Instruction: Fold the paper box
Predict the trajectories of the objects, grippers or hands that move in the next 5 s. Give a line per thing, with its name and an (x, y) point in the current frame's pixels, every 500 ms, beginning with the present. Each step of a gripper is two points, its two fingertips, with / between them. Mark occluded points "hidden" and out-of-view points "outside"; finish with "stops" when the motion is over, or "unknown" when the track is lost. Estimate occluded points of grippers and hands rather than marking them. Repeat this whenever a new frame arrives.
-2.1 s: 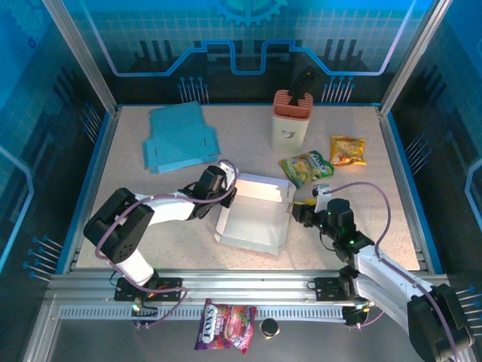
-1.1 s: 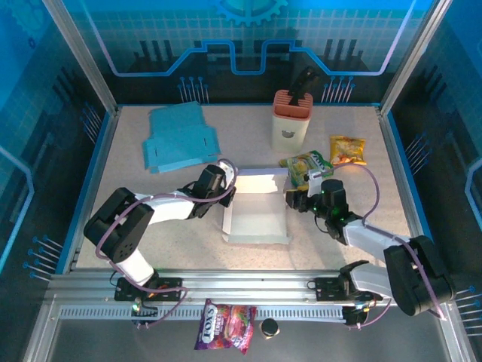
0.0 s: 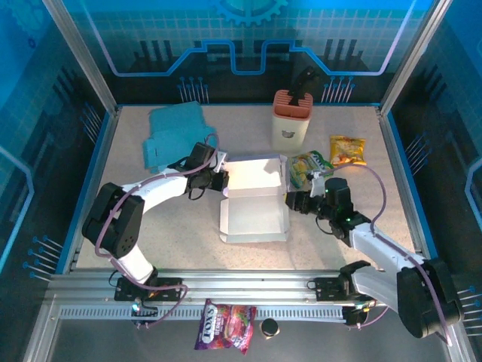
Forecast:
robot's right gripper: (286, 194)/(293, 194) (288, 197)/(295, 197) (292, 172)/(299, 171) (284, 167)/(290, 163) (273, 175)/(280, 170) (276, 182)/(284, 178) (277, 180)/(285, 177) (279, 176)/(283, 175) (282, 175)/(282, 175) stops

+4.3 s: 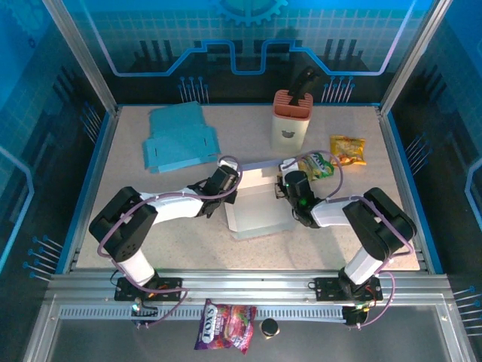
robot's left gripper: (227, 185)/(229, 185) (228, 185)/(230, 185) (228, 185)/(231, 185) (230, 183)/(231, 183) (233, 182)/(234, 182) (234, 182)/(235, 182) (235, 181)/(236, 182) stops
robot's right gripper: (282, 176)/(282, 175) (282, 178)/(282, 177) (282, 180)/(283, 180) (283, 179)/(284, 179) (282, 186)/(289, 186) (280, 180)/(292, 179) (288, 175)/(292, 175) (291, 172)/(292, 172) (293, 176)/(294, 176) stops

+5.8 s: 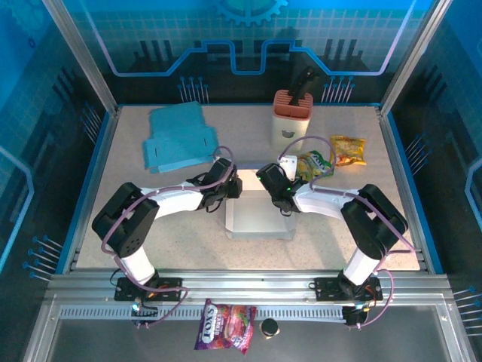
robot's left gripper: (232, 185)/(238, 185) (231, 185)/(242, 186) (229, 193)/(242, 196) (221, 186)/(227, 187) (226, 185)/(232, 186) (231, 179)/(233, 179) (235, 172)/(235, 172) stops

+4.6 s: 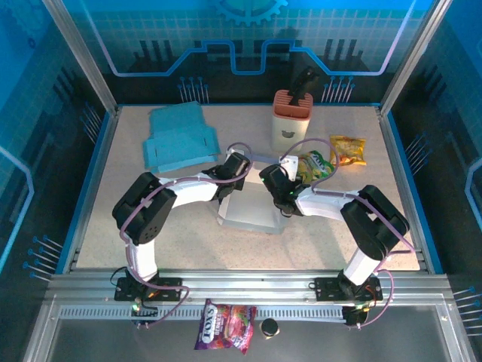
lilac and white paper box: (256, 194) (255, 194) (255, 192) (254, 192) (253, 193) (251, 192) (246, 193) (245, 198) (248, 205) stops
robot's left gripper: (232, 173)/(232, 173) (231, 172)/(232, 172) (233, 170)/(233, 170) (229, 172)/(238, 172) (226, 179)/(240, 180) (202, 164)/(215, 162) (192, 163)/(203, 158) (190, 166)/(202, 162) (181, 188)/(193, 185) (188, 209)/(198, 206) (193, 207)/(203, 202)
robot's right gripper: (288, 176)/(288, 176) (288, 176)/(288, 176) (287, 176)/(288, 176) (287, 176)/(288, 176) (285, 175)/(286, 175) (286, 175)/(286, 175) (285, 191)/(285, 192) (279, 213)/(280, 213) (272, 232)/(273, 233) (269, 236)/(274, 246) (269, 192)/(278, 201)

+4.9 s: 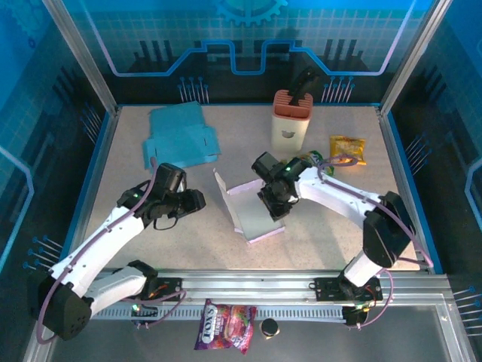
lilac and white paper box: (250, 208) (250, 208) (250, 208) (247, 206) (240, 202) (238, 200) (237, 204) stops
robot's left gripper: (193, 207)/(203, 203) (196, 201)/(205, 196) (194, 184)/(203, 179) (193, 183)/(203, 179) (193, 184)/(202, 180) (191, 187)/(200, 184) (194, 200)/(203, 197) (187, 205)/(198, 203) (185, 209)/(197, 207) (188, 210)/(201, 209) (191, 208)/(200, 208)
robot's right gripper: (267, 203)/(274, 215) (271, 189)/(284, 189) (267, 199)/(276, 198) (268, 199)/(272, 199) (273, 204)/(273, 204) (270, 218)/(270, 218) (261, 232)/(263, 235) (274, 198)/(281, 206) (270, 164)/(282, 158) (255, 167)/(262, 158) (251, 175)/(257, 167)

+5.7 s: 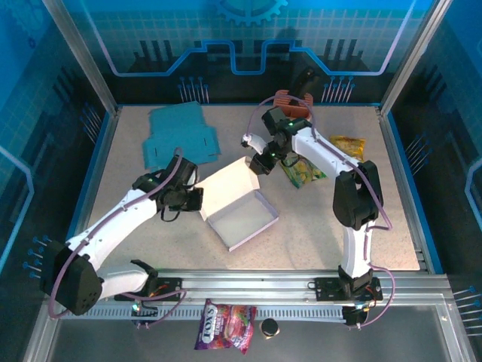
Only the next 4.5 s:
lilac and white paper box: (236, 204) (237, 187) (239, 171) (236, 172) (235, 175) (238, 183) (243, 190) (244, 191) (245, 194) (248, 199)
robot's left gripper: (198, 204)/(198, 204) (200, 187)/(200, 187) (208, 155)/(208, 155) (210, 157)/(210, 157) (208, 168)/(208, 168) (214, 175)/(214, 175) (217, 178)/(217, 178) (219, 179)/(219, 179) (218, 184)/(219, 184) (222, 188)/(223, 188)
robot's right gripper: (252, 172)/(253, 170) (258, 163)/(258, 163) (263, 147)/(264, 147) (263, 155)/(264, 155) (261, 166)/(262, 166) (257, 177)/(269, 176) (253, 191)/(274, 195) (275, 173)/(291, 186) (274, 164)/(286, 178) (272, 181)/(283, 191)

